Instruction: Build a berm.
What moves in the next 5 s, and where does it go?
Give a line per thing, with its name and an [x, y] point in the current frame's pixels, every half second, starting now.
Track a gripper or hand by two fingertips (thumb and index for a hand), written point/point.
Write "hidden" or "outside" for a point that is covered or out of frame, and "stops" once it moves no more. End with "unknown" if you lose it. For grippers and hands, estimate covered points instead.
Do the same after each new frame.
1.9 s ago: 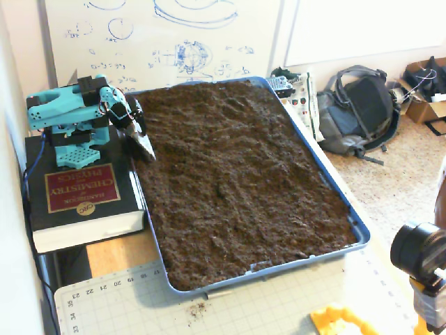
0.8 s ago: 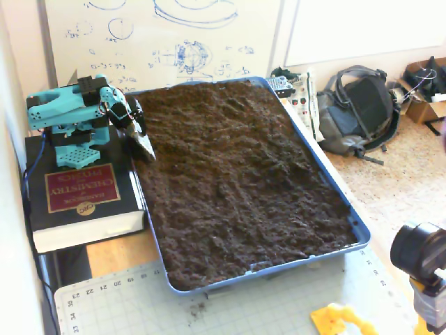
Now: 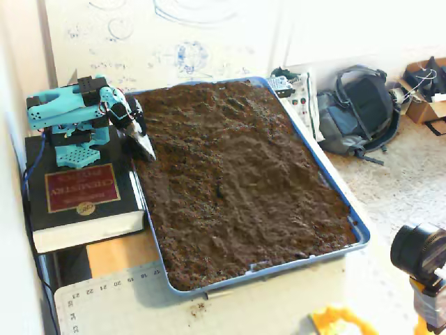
white scoop blade: [143, 141] [147, 131] [151, 121] [159, 111] [158, 109] [146, 116] [143, 119] [150, 118] [161, 120] [172, 118] [181, 112]
robot gripper: [145, 135]/[141, 138] [148, 126]/[144, 129] [152, 116]/[148, 119] [160, 106]/[155, 109] [161, 104]/[157, 106] [152, 111]/[146, 112] [149, 116]/[144, 116] [157, 115]/[151, 115] [168, 116]/[163, 115] [180, 113]/[174, 113] [188, 107]/[182, 108]
human hand: outside outside outside [356, 97]/[344, 104] [371, 97]/[362, 104] [381, 95]/[372, 102] [391, 96]/[382, 103] [394, 95]/[386, 104] [393, 95]/[384, 103] stops

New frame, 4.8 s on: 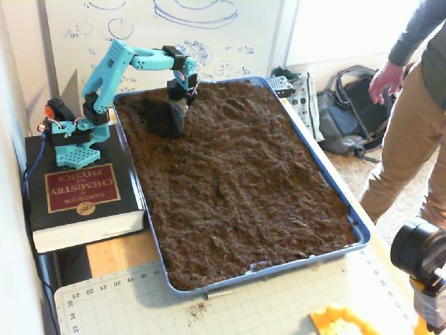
white scoop blade: [179, 117] [184, 106] [188, 95] [193, 84] [167, 111] [152, 130] [152, 140] [163, 141] [179, 136] [196, 126] [210, 112]
robot gripper: [187, 111]/[180, 112] [190, 100]/[184, 101] [193, 90]/[187, 91] [197, 79]/[191, 81] [173, 105]/[167, 106] [159, 125]/[153, 125] [160, 135]/[154, 135] [171, 136]/[165, 136] [187, 131]/[181, 131] [203, 120]/[197, 122] [215, 106]/[209, 109]

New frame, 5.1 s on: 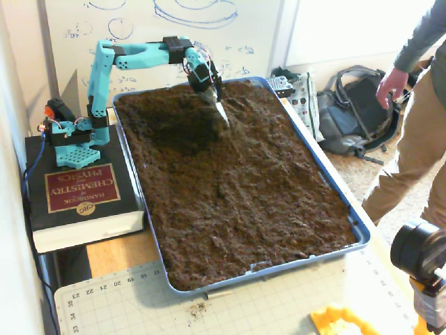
white scoop blade: [217, 105] [190, 124] [165, 143] [164, 155] [167, 161] [179, 164] [197, 161] [211, 152] [219, 136] [213, 123] [190, 142]
robot gripper: [220, 100]/[215, 103] [195, 118]/[189, 120] [172, 136]/[166, 137] [170, 149]/[164, 149] [174, 156]/[168, 156] [186, 159]/[180, 160] [204, 154]/[198, 156] [218, 144]/[212, 147] [225, 129]/[219, 132] [218, 118]/[213, 120] [197, 134]/[190, 137]
human hand: [394, 100]/[387, 109] [391, 98]/[384, 108] [388, 97]/[380, 107] [386, 99]/[379, 109] [385, 101]/[378, 110] [384, 102]/[377, 111] stops

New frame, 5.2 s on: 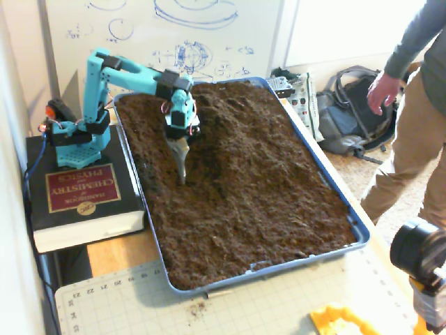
white scoop blade: [179, 156] [178, 171] [180, 178] [185, 182] [196, 182] [214, 176] [219, 160] [219, 142] [234, 106] [236, 78] [230, 78]
robot gripper: [187, 148]/[180, 151] [185, 164]/[179, 165] [188, 172]/[182, 173] [193, 176]/[187, 177] [204, 174]/[197, 176] [221, 166]/[214, 170] [226, 151]/[220, 155] [226, 134]/[220, 137] [238, 104]/[233, 107] [236, 74]/[231, 78] [230, 76]/[226, 80]

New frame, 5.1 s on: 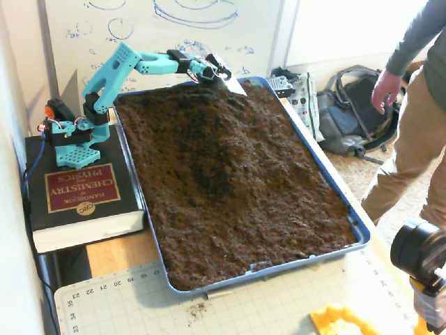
white scoop blade: [229, 78] [236, 83] [241, 93] [238, 107] [231, 111] [226, 109] [213, 103] [231, 86] [248, 80] [259, 110] [255, 120]
robot gripper: [229, 77]/[226, 80] [235, 82]/[232, 85] [243, 92]/[239, 95] [240, 106]/[236, 109] [234, 108]/[229, 111] [228, 105]/[223, 108] [216, 97]/[211, 100] [232, 82]/[228, 86] [248, 78]/[244, 82] [261, 111]/[257, 114] [258, 120]/[253, 123]

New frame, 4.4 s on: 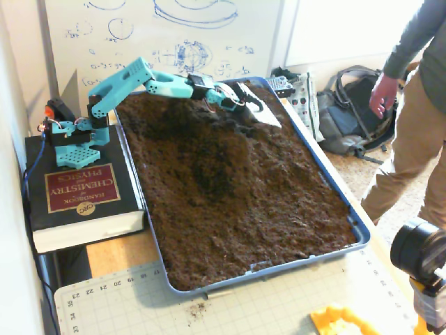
white scoop blade: [260, 108] [256, 118] [252, 127] [248, 137] [241, 137] [232, 137] [229, 135] [229, 130] [247, 116] [264, 122] [270, 152]
robot gripper: [262, 109]/[258, 112] [258, 118]/[254, 121] [255, 127]/[250, 130] [251, 137]/[246, 140] [244, 135]/[239, 138] [237, 133]/[232, 136] [234, 131]/[228, 134] [234, 126]/[228, 129] [249, 112]/[244, 116] [266, 119]/[261, 123] [273, 150]/[269, 153]
human hand: [387, 109]/[382, 117] [386, 109]/[381, 118] [385, 110]/[380, 119] [384, 110]/[378, 120] [392, 135]/[385, 143] [409, 149]/[402, 160] [422, 150]/[413, 162] [427, 131]/[418, 141] [436, 117]/[425, 125] [443, 103]/[433, 111] [444, 97]/[436, 104]

